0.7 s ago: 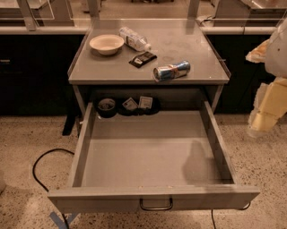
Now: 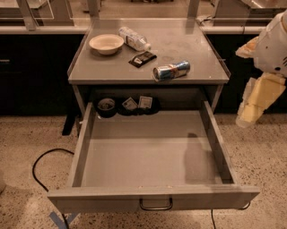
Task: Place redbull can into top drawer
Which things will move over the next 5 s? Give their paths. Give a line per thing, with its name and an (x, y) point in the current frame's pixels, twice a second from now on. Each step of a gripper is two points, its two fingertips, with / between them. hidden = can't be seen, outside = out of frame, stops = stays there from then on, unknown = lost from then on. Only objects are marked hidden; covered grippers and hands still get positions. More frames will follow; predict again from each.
blue and silver Red Bull can: (172, 71) (172, 71) (172, 71) (172, 71) (172, 71) (172, 71) (172, 71) (172, 71) (172, 71) (171, 71) (178, 64)
robot gripper with yellow fingers: (242, 124)/(237, 53) (230, 108)/(227, 43) (221, 93)/(220, 36) (214, 84)/(215, 31) (209, 83)/(209, 31) (195, 81)/(193, 32) (187, 82)/(182, 38) (181, 85)/(175, 45) (176, 84)/(172, 53) (172, 81)/(169, 61) (178, 73)/(176, 56)

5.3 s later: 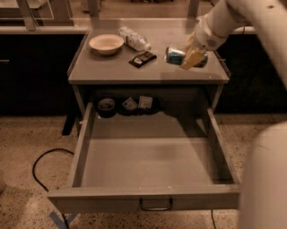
blue and silver Red Bull can: (186, 57) (195, 49) (178, 68) (170, 83) (161, 99) (154, 112) (151, 123) (148, 134) (147, 145) stops
robot gripper with yellow fingers: (184, 68)/(183, 50) (189, 62)/(189, 41) (174, 82)/(175, 55) (167, 96)/(167, 72) (159, 110)/(160, 88) (153, 123)/(154, 103) (149, 132)/(150, 113) (146, 142)/(147, 124) (145, 152)/(146, 136) stops

